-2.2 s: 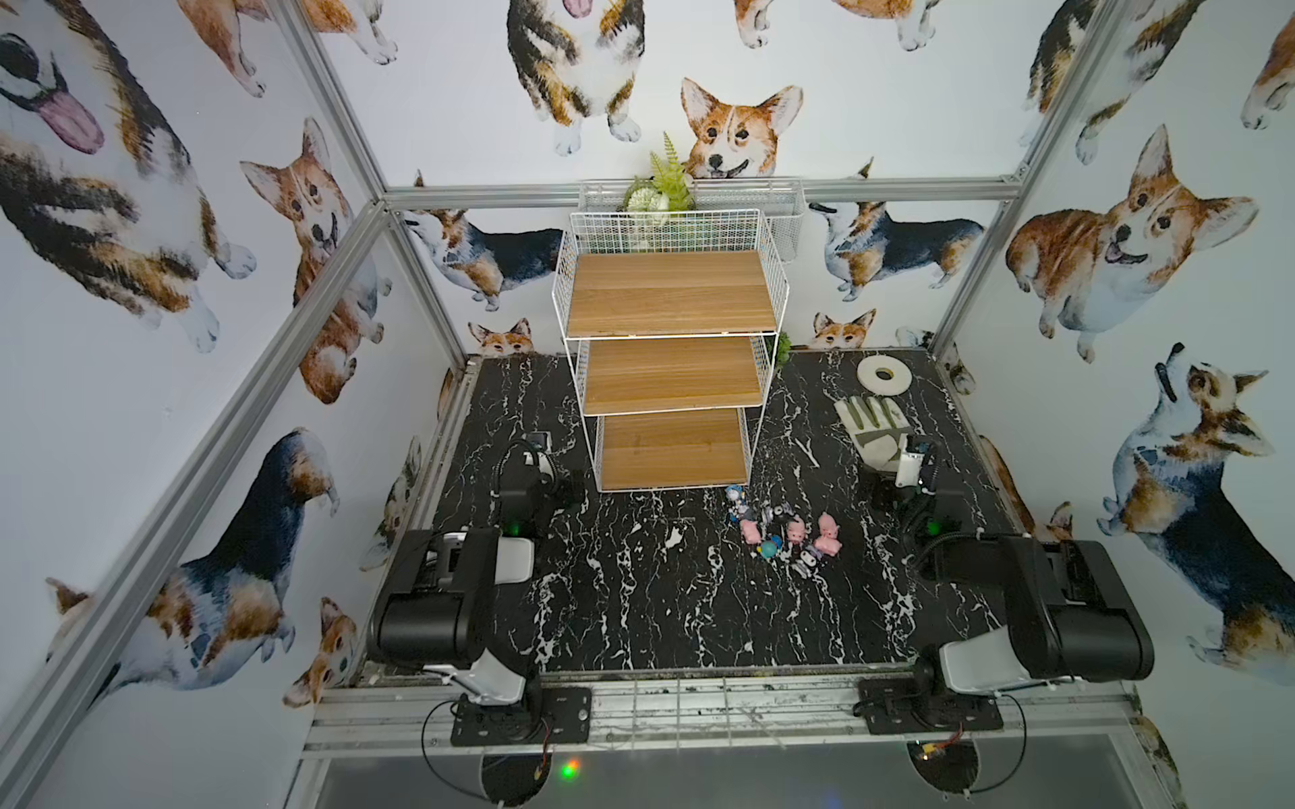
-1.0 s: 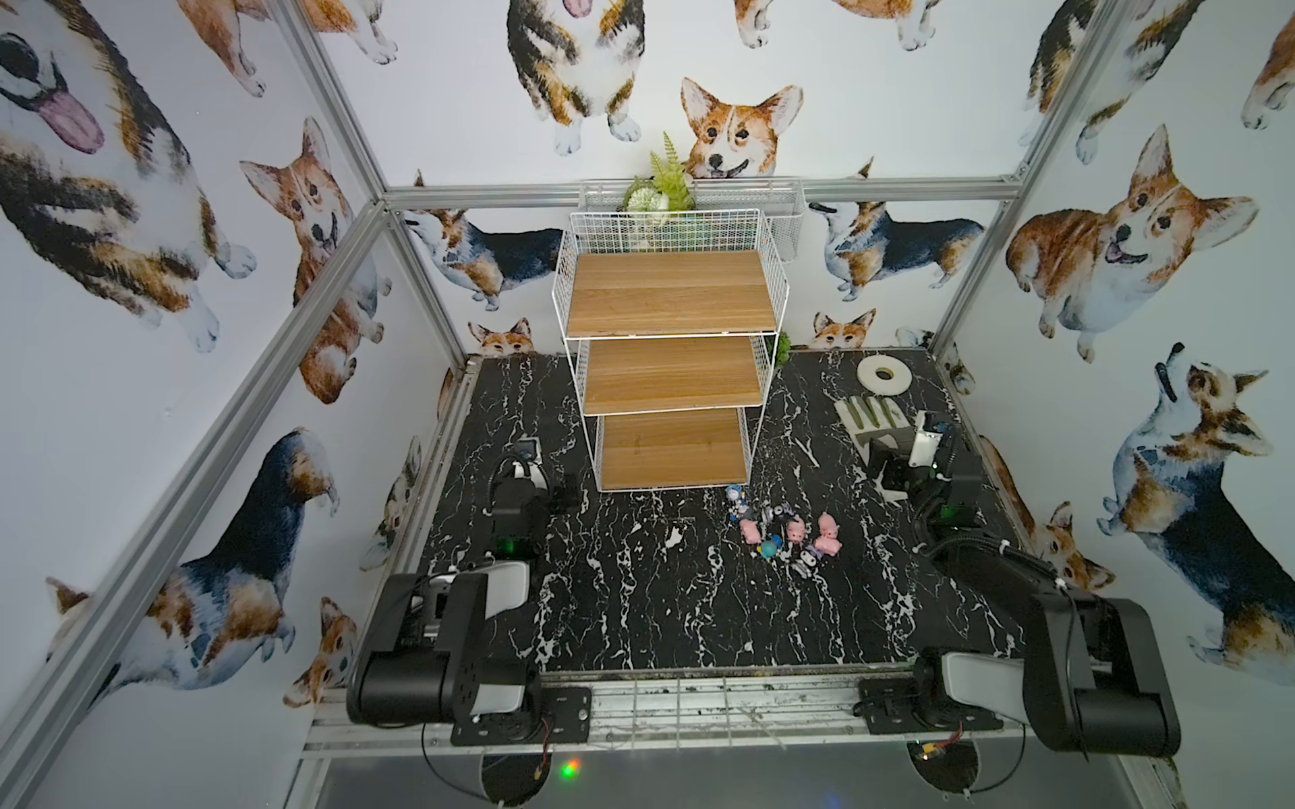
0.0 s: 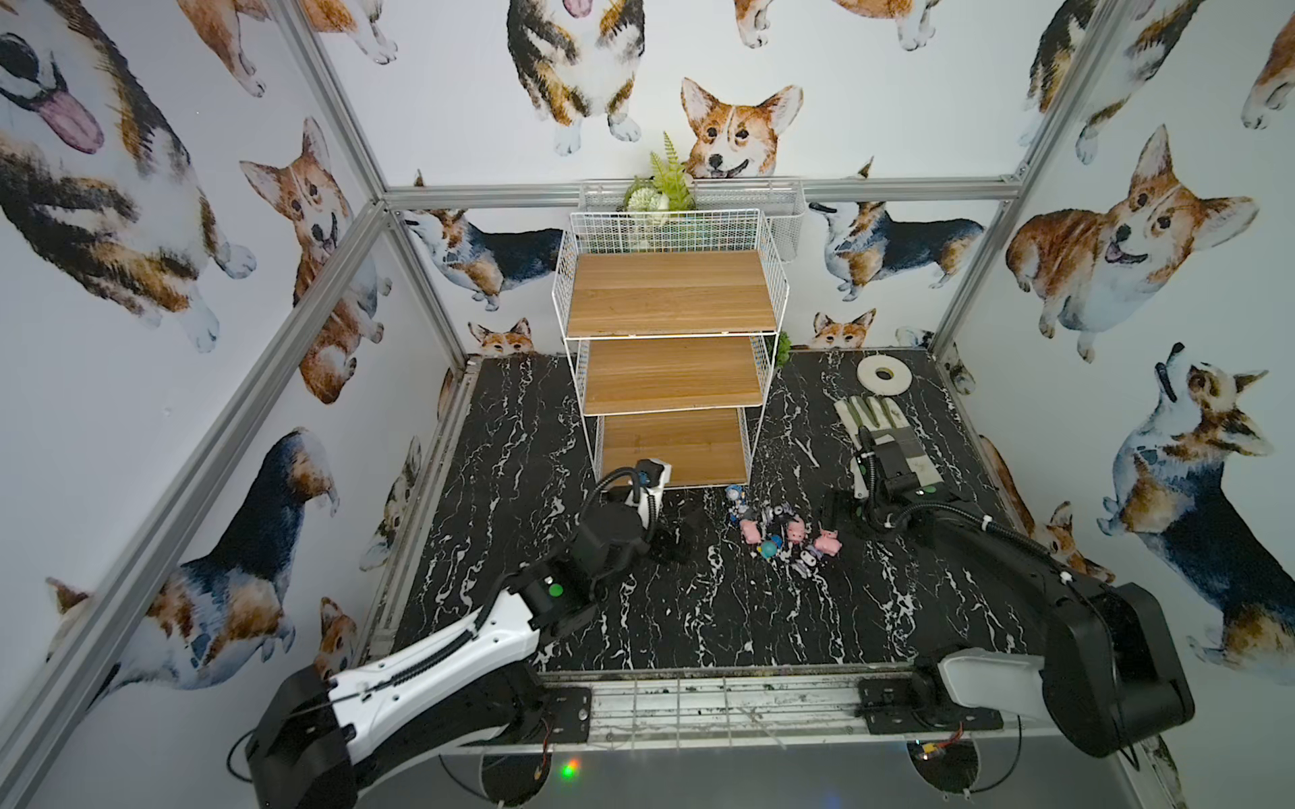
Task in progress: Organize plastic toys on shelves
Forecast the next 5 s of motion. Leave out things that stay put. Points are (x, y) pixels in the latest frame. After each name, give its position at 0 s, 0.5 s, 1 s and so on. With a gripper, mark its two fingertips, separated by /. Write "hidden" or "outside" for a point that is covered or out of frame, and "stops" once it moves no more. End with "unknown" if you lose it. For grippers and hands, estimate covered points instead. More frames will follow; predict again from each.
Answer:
pink toy pig: (828, 526) hidden hidden hidden hidden hidden (791, 447) (774, 398) (746, 318) (740, 299) (738, 297)
left gripper: (678, 534)/(690, 552) (692, 541)/(701, 560) (706, 547)/(713, 568) (720, 554)/(724, 576) (718, 554)/(722, 576) (712, 526)/(708, 554) (704, 484)/(686, 521) (697, 452)/(677, 487) (693, 426)/(676, 452) stops
right gripper: (830, 518)/(834, 496) (826, 524)/(832, 502) (823, 530)/(830, 509) (819, 536)/(828, 516) (819, 540)/(828, 522) (811, 514)/(819, 497) (798, 475)/(806, 460) (774, 411)/(784, 397) (743, 330)/(756, 317) (735, 310)/(749, 299) (732, 305)/(746, 295)

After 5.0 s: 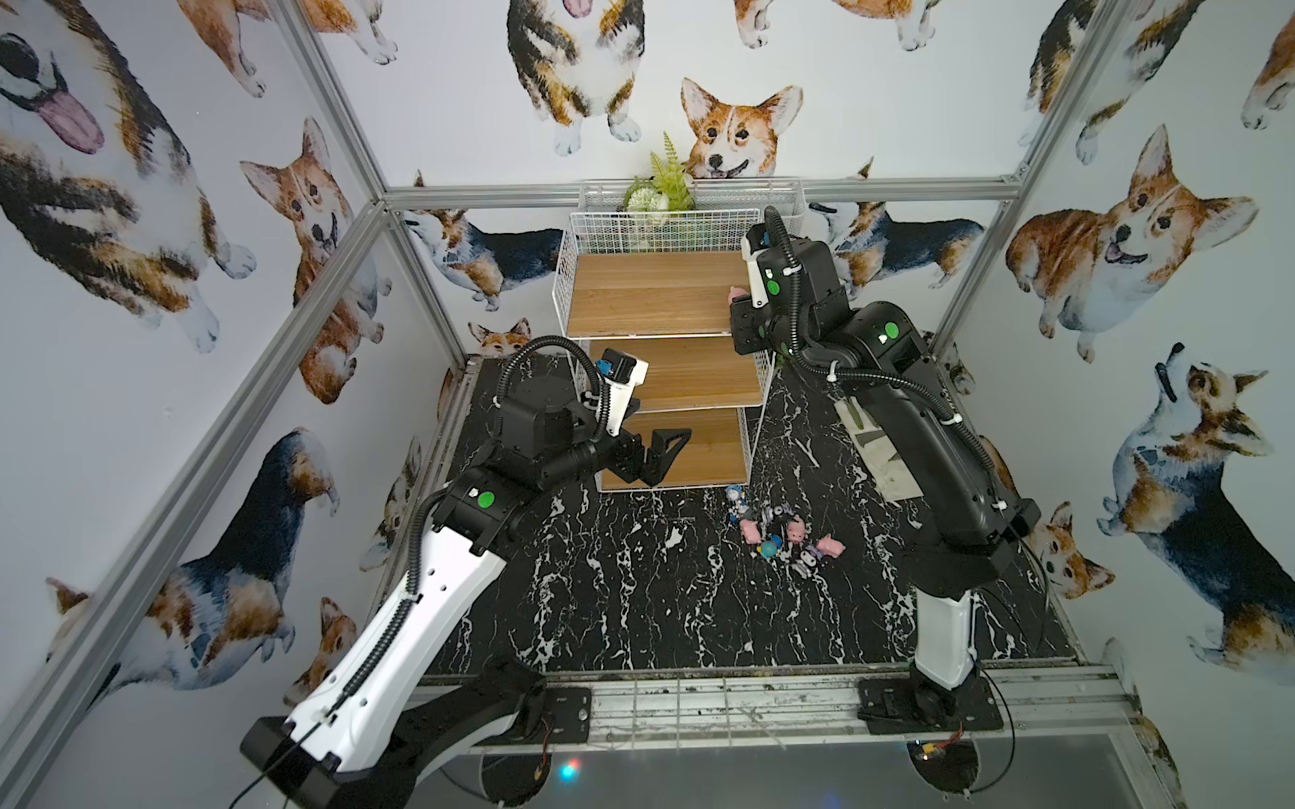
pink toy pig: (751, 532) (751, 532) (751, 532) (751, 532) (751, 532) (751, 532) (751, 532) hidden hidden (728, 527) (707, 533)
left gripper: (690, 431)/(674, 453) (688, 435)/(672, 457) (688, 439)/(672, 459) (687, 438)/(672, 459) (686, 438)/(672, 459) (684, 466)/(673, 487) (687, 532)/(682, 554) (687, 552)/(683, 574) (680, 542)/(676, 567) (655, 528)/(654, 558) (591, 522)/(601, 553)
right gripper: (732, 305)/(747, 295) (723, 303)/(743, 295) (728, 315)/(748, 305) (737, 316)/(753, 306) (729, 318)/(747, 308) (755, 379)/(771, 366) (789, 501)/(797, 480) (760, 537)/(767, 518) (740, 536)/(749, 519) (718, 538)/(732, 522) (691, 547)/(711, 532)

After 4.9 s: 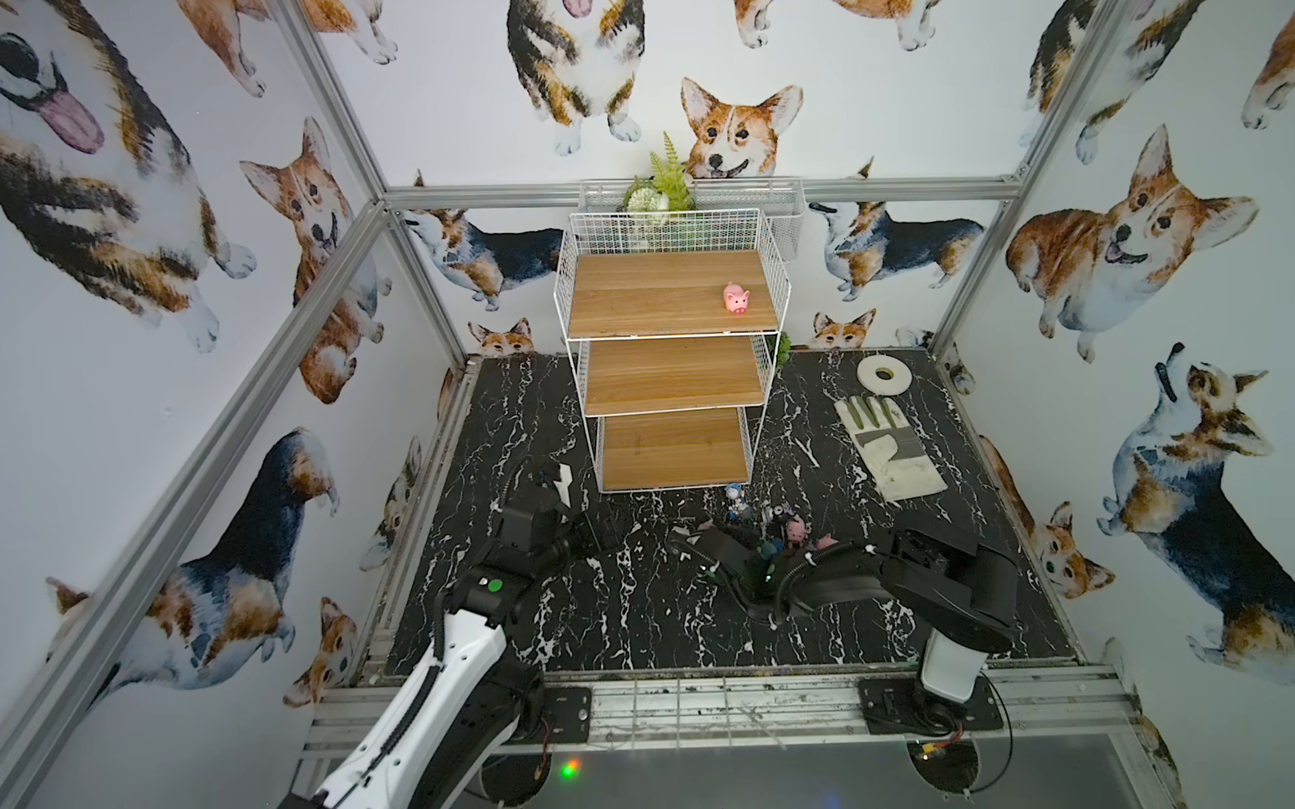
pink toy pig: (708, 532) (702, 536) (701, 546) (702, 548) (706, 552) (708, 552) (708, 552) (709, 552) (711, 549) (714, 524) (700, 416)
left gripper: (591, 522)/(601, 552) (591, 522)/(601, 554) (603, 525)/(610, 559) (652, 535)/(651, 565) (705, 543)/(698, 568) (722, 577)/(702, 599) (708, 559)/(693, 583) (713, 551)/(701, 573) (715, 545)/(705, 567) (715, 519)/(709, 538) (698, 413)/(705, 427)
right gripper: (694, 544)/(712, 530) (684, 554)/(706, 538) (687, 558)/(707, 543) (719, 544)/(731, 526) (759, 548)/(770, 526) (768, 548)/(777, 526) (771, 548)/(779, 526) (771, 550)/(779, 527) (769, 548)/(777, 525) (771, 541)/(777, 517) (783, 516)/(775, 484)

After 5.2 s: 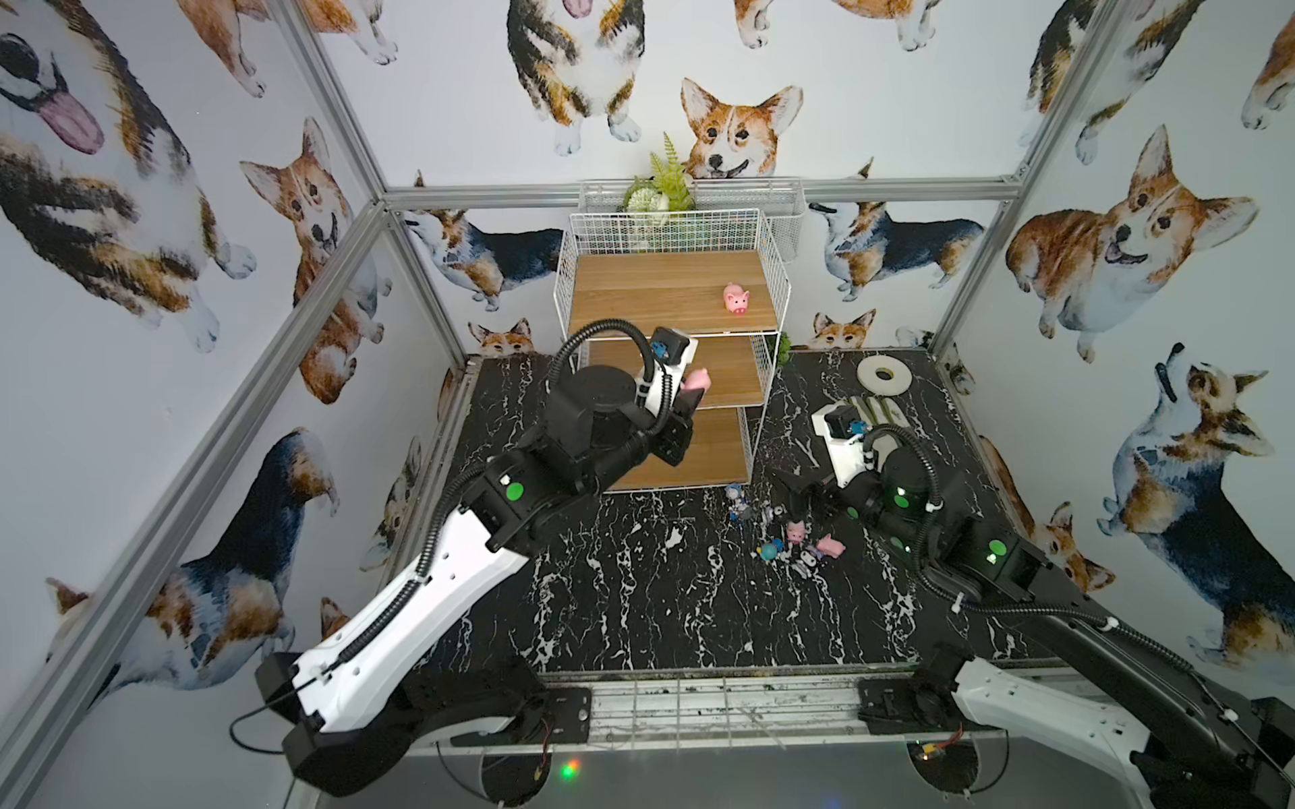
pink toy pig: (696, 380) (694, 319) (701, 299) hidden hidden (700, 297) stops
left gripper: (692, 378)/(704, 390) (689, 318)/(704, 327) (695, 298)/(711, 302) (698, 292)/(713, 296) (690, 288)/(704, 295) (677, 286)/(690, 296) (679, 289)/(693, 299) (703, 382)/(719, 387) (719, 488)/(725, 500) (717, 548)/(711, 574) (717, 545)/(711, 572)
right gripper: (787, 508)/(775, 473) (790, 499)/(773, 464) (803, 501)/(781, 467) (806, 504)/(785, 470) (808, 506)/(789, 473) (809, 508)/(791, 475) (807, 509)/(790, 476) (799, 527)/(787, 497) (795, 540)/(790, 514) stops

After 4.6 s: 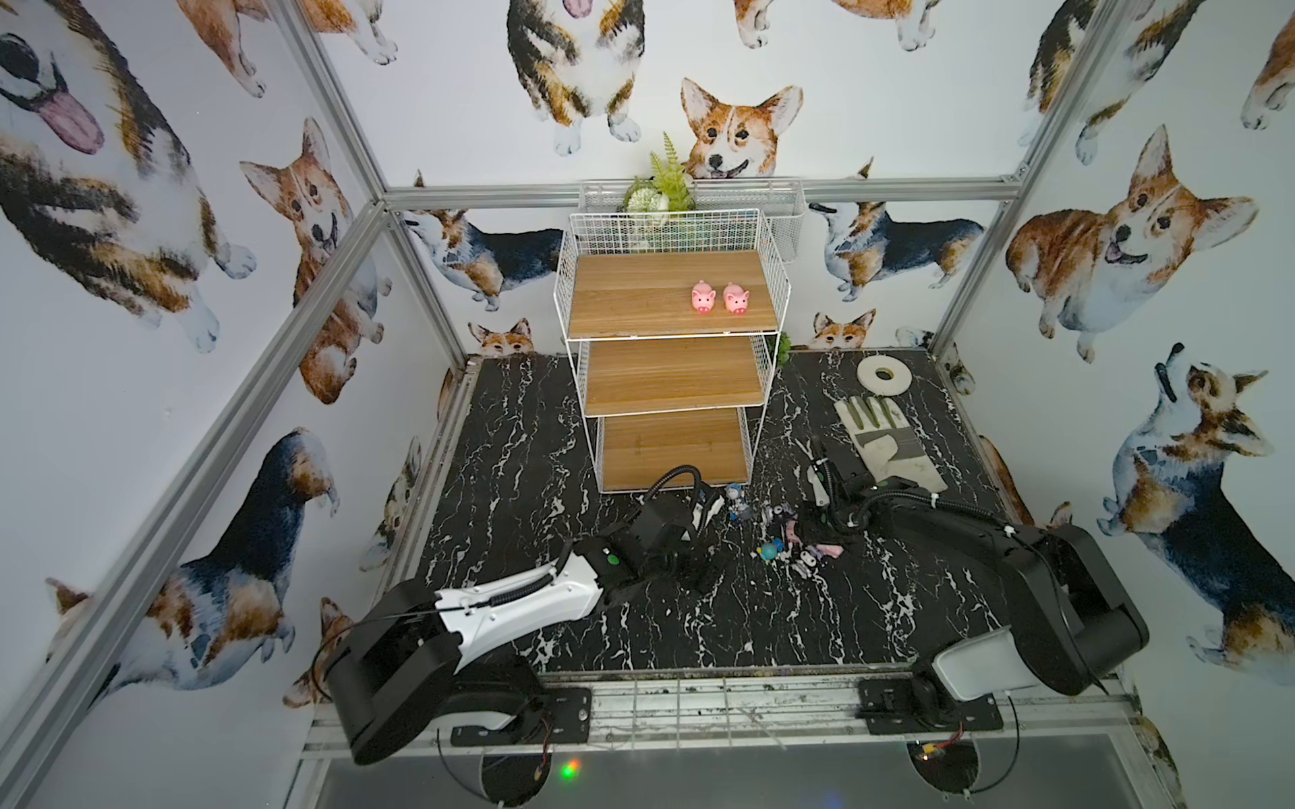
pink toy pig: (793, 532) (793, 522) (779, 511) (758, 500) (751, 491) (751, 489) (749, 488) (740, 478) (725, 454) (696, 377) (673, 311)
left gripper: (718, 548)/(712, 574) (717, 544)/(711, 572) (723, 549)/(719, 576) (740, 529)/(747, 552) (747, 496)/(763, 510) (745, 489)/(761, 502) (743, 488)/(759, 500) (733, 477)/(750, 489) (719, 452)/(735, 464) (689, 376)/(705, 386) (665, 311)/(682, 319)
right gripper: (795, 540)/(797, 520) (795, 532)/(799, 510) (782, 522)/(785, 500) (763, 512)/(768, 492) (757, 506)/(763, 487) (757, 504)/(763, 485) (755, 504)/(763, 484) (778, 504)/(781, 476) (801, 500)/(797, 465) (798, 479)/(787, 441) (795, 464)/(779, 424)

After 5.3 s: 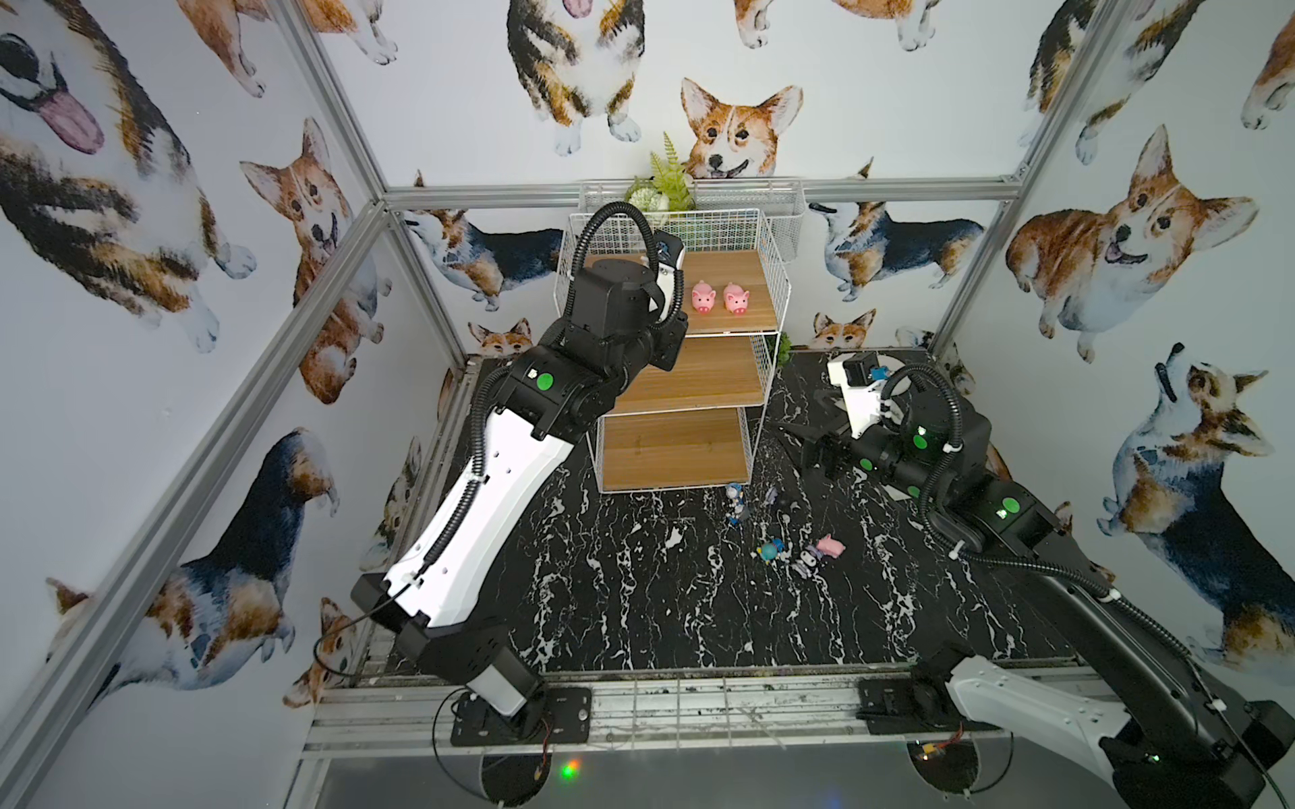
left gripper: (662, 299)/(682, 305) (667, 299)/(687, 305) (670, 299)/(692, 305) (666, 299)/(688, 305) (652, 301)/(670, 309) (655, 299)/(674, 308) (658, 299)/(676, 307) (659, 299)/(677, 307) (661, 299)/(681, 307) (660, 301)/(678, 309) (652, 364)/(672, 364)
right gripper: (795, 467)/(779, 429) (800, 472)/(782, 432) (805, 475)/(787, 435) (807, 473)/(789, 433) (809, 473)/(791, 435) (809, 477)/(791, 437) (805, 477)/(787, 437) (805, 477)/(787, 437) (805, 477)/(787, 437) (809, 477)/(791, 437) (813, 498)/(797, 455)

